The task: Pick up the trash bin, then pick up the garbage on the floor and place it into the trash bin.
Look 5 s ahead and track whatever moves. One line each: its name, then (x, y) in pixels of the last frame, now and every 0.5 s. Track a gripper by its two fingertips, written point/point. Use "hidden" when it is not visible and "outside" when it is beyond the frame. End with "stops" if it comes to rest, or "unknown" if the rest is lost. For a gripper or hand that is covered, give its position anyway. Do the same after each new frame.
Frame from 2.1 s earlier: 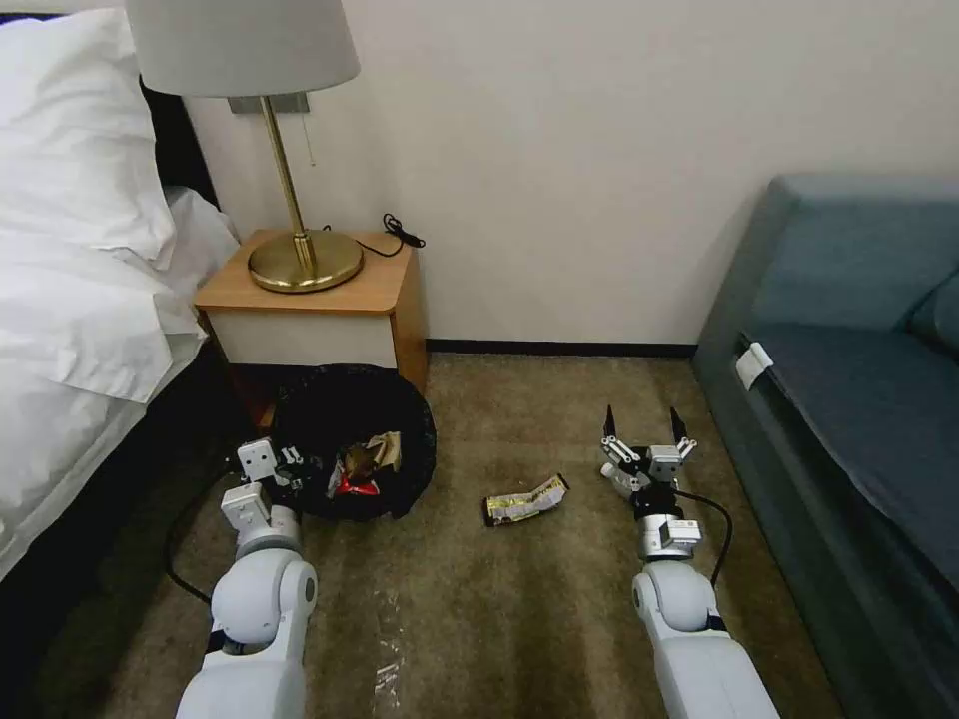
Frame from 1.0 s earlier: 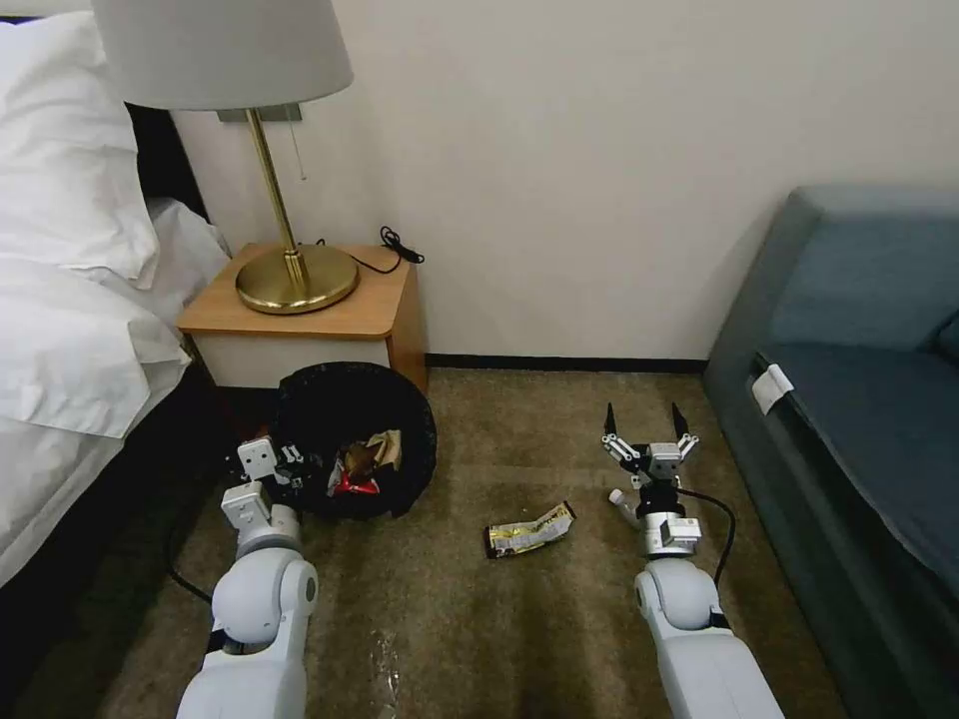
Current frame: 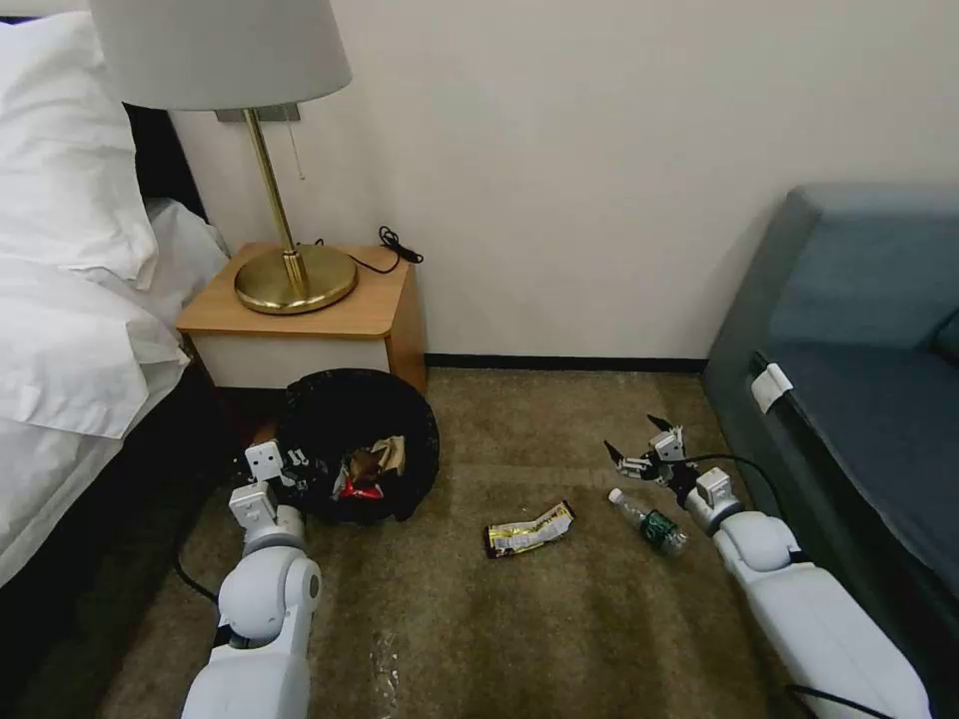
plastic bottle with green label: (650, 521) (650, 521) (650, 521) (650, 521) (659, 545) stops
robot's right gripper: (649, 419)/(607, 446) (636, 438)/(607, 471) (640, 453)/(612, 486) (666, 464)/(636, 496) (659, 479)/(629, 509) (683, 439)/(649, 469) (696, 480)/(665, 514) (690, 508)/(663, 545) (682, 531)/(658, 571) (667, 532)/(642, 570) (667, 532)/(642, 570)

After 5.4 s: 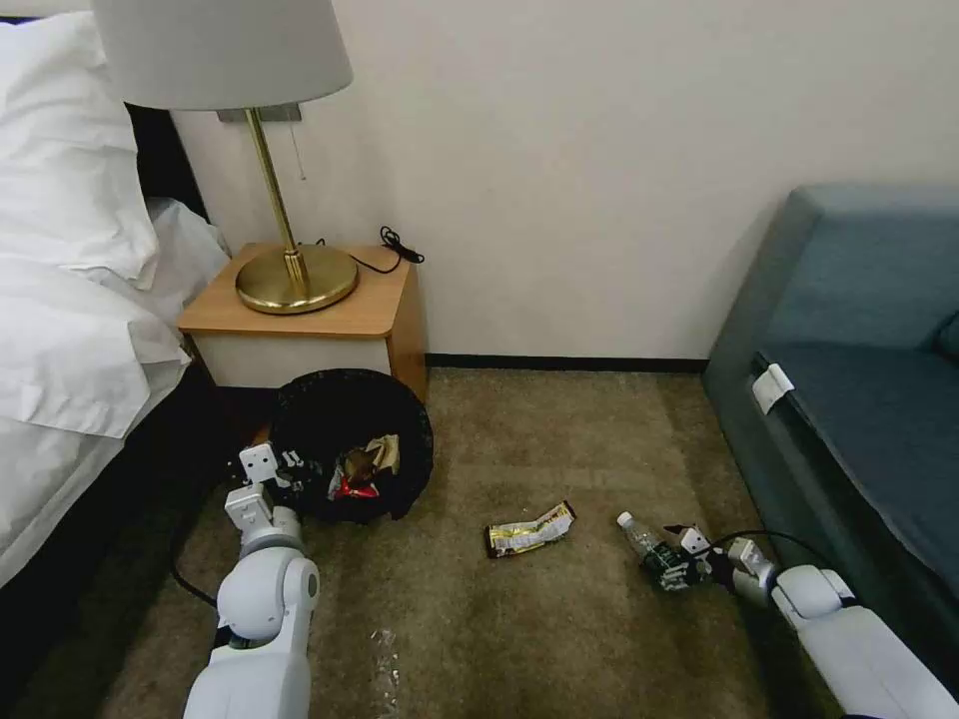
robot's right gripper: (668, 529)/(643, 567) (668, 529)/(642, 566) (668, 527)/(642, 564) (670, 527)/(643, 564) (662, 533)/(645, 556) (656, 540)/(654, 542) (645, 508)/(645, 508) (586, 447)/(586, 447) (623, 475)/(616, 482) (636, 505)/(621, 537) (647, 513)/(632, 559)

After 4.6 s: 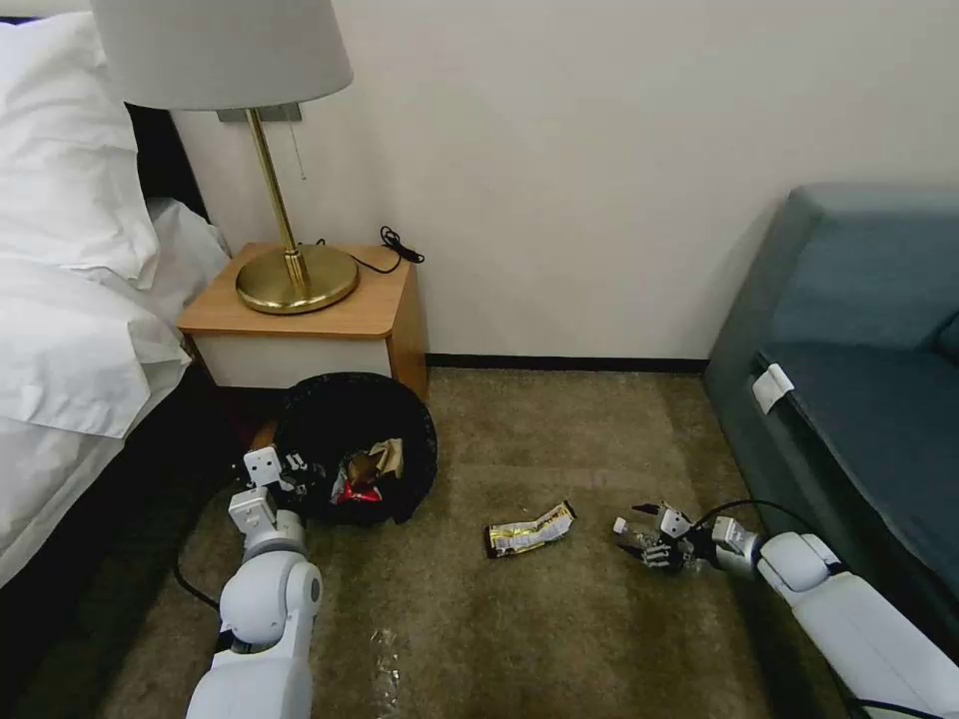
plastic bottle with green label: (662, 547) (662, 547) (662, 547) (662, 548) (662, 548) (659, 551) (657, 552) (659, 553) (623, 494) (512, 406) (443, 376)
robot's right gripper: (636, 507)/(622, 542) (649, 512)/(635, 556) (640, 520)/(624, 562) (637, 520)/(619, 561) (645, 524)/(626, 563) (648, 526)/(628, 564) (639, 536)/(628, 556) (639, 538)/(632, 549) (601, 468)/(592, 478) (496, 380)/(483, 388) (425, 350)/(409, 359)

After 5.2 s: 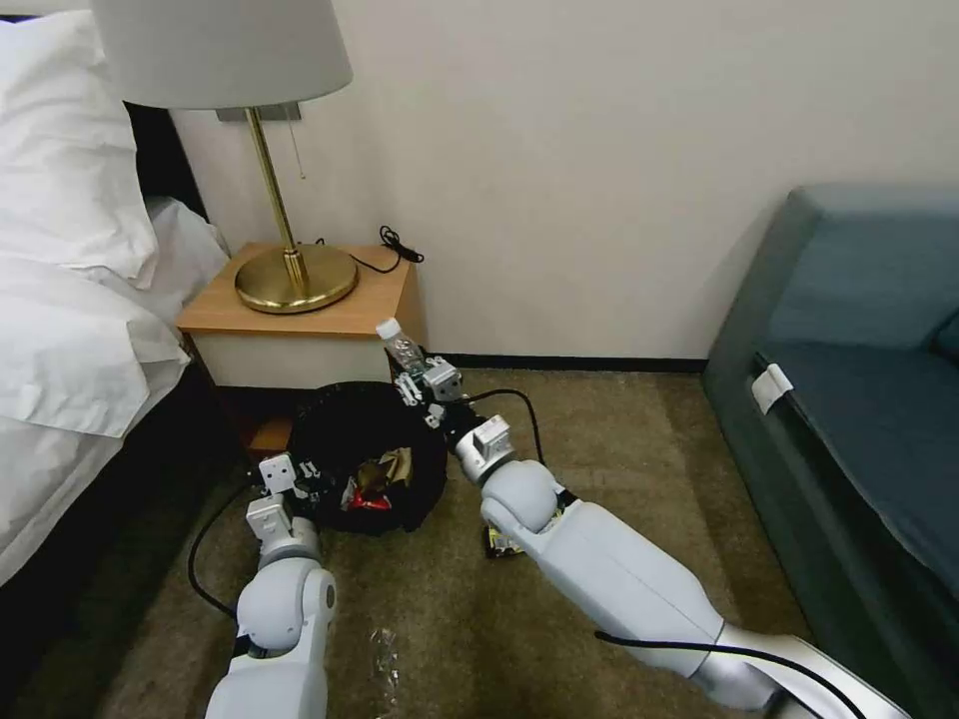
trash bin with black liner: (369, 457) (376, 455) (381, 453) (373, 451) (355, 451) (344, 452) (354, 455) stops
plastic bottle with green label: (415, 364) (367, 388) (362, 423) (355, 464) (340, 464) (329, 463) (339, 466) stops
robot's left gripper: (298, 451)/(300, 451) (307, 449)/(308, 448) (312, 449)/(313, 449) (309, 448)/(311, 447) (279, 449)/(280, 448) stops
robot's right gripper: (410, 345)/(394, 353) (361, 370)/(344, 380) (359, 380)/(330, 399) (397, 356)/(340, 391) (519, 370)/(473, 398) (542, 454)/(514, 496) (529, 488)/(514, 538) (529, 495)/(516, 542) (537, 498)/(526, 544) (541, 515)/(531, 555) (536, 525)/(532, 539)

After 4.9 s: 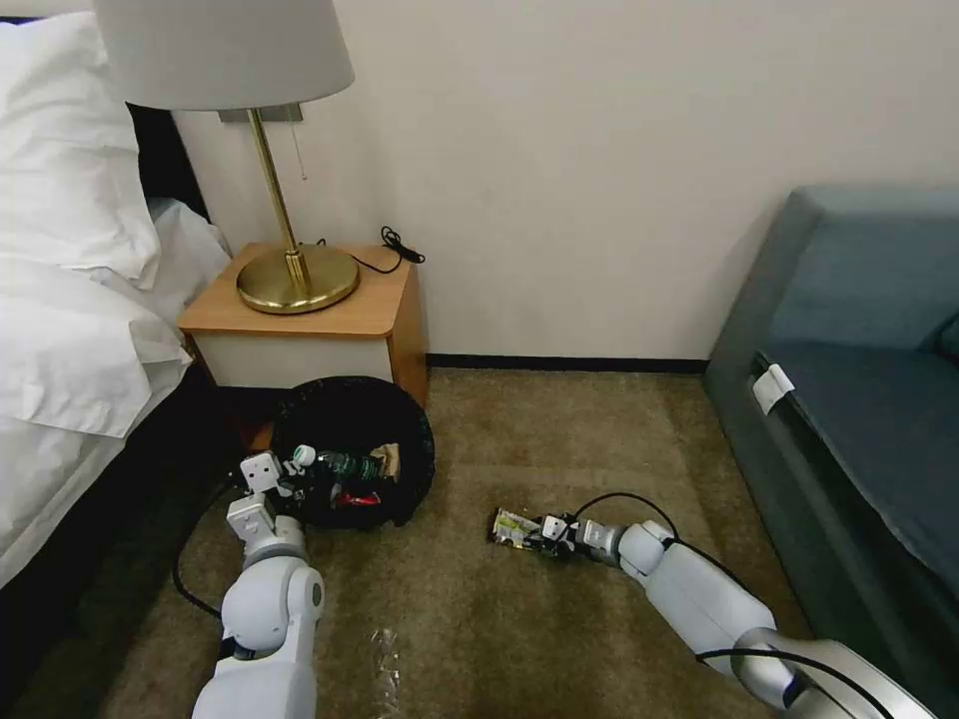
trash bin with black liner: (354, 452) (354, 451) (354, 450) (355, 450) (360, 453) (367, 455) (375, 455) (383, 457) (383, 463) (367, 477) (360, 499)
plastic bottle with green label: (340, 464) (340, 463) (340, 462) (341, 462) (346, 465) (354, 467) (363, 467) (370, 470) (369, 476) (352, 486) (342, 500)
yellow snack wrapper: (529, 533) (535, 523) (541, 476) (530, 429) (455, 377) (386, 357) (351, 373) hidden (390, 453) (378, 466) (372, 485)
robot's left gripper: (283, 450)/(284, 449) (284, 449)/(285, 449) (285, 448)/(287, 447) (284, 448)/(285, 448) (293, 452)/(295, 451) (295, 453)/(296, 453) (314, 452)/(315, 451) (309, 452)/(311, 452) (327, 468)/(328, 467) (296, 498)/(297, 497) (296, 508)/(299, 505)
robot's right gripper: (536, 523)/(531, 542) (538, 526)/(538, 526) (533, 492)/(532, 492) (548, 425)/(548, 425) (504, 350)/(503, 350) (380, 353)/(379, 354) (359, 384)/(359, 384) (382, 374)/(356, 394) (529, 308)/(470, 326) (682, 373)/(618, 376) (764, 457)/(693, 452)

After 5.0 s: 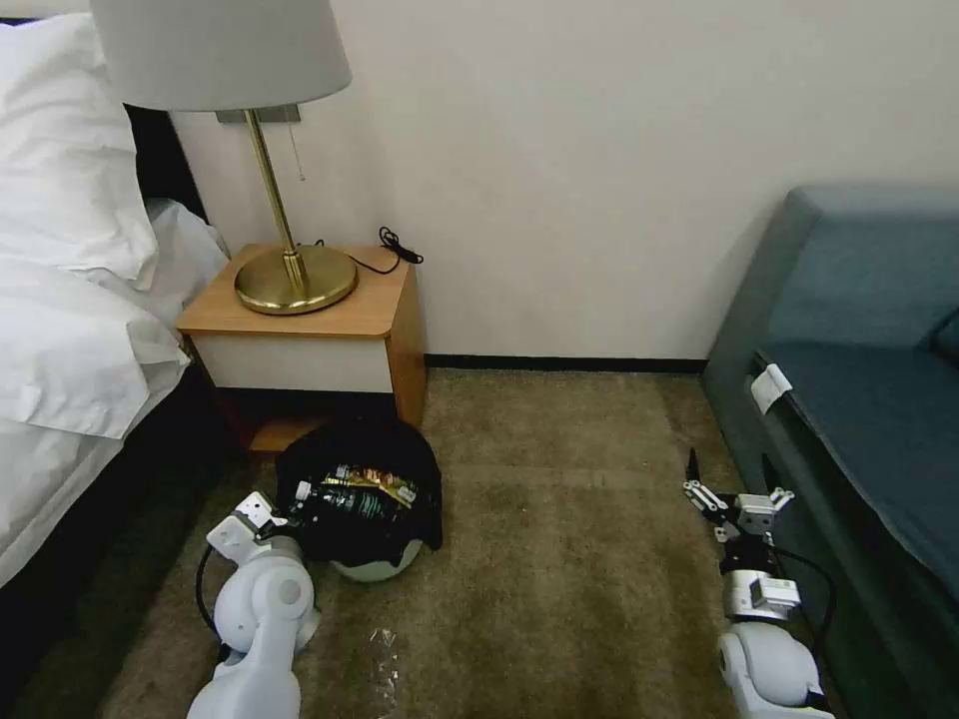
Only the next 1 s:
robot's left gripper: (296, 508)/(299, 505) (272, 508)/(307, 484) (225, 427)/(293, 421)
robot's right gripper: (764, 457)/(693, 452) (781, 434)/(707, 430) (800, 436)/(723, 427)

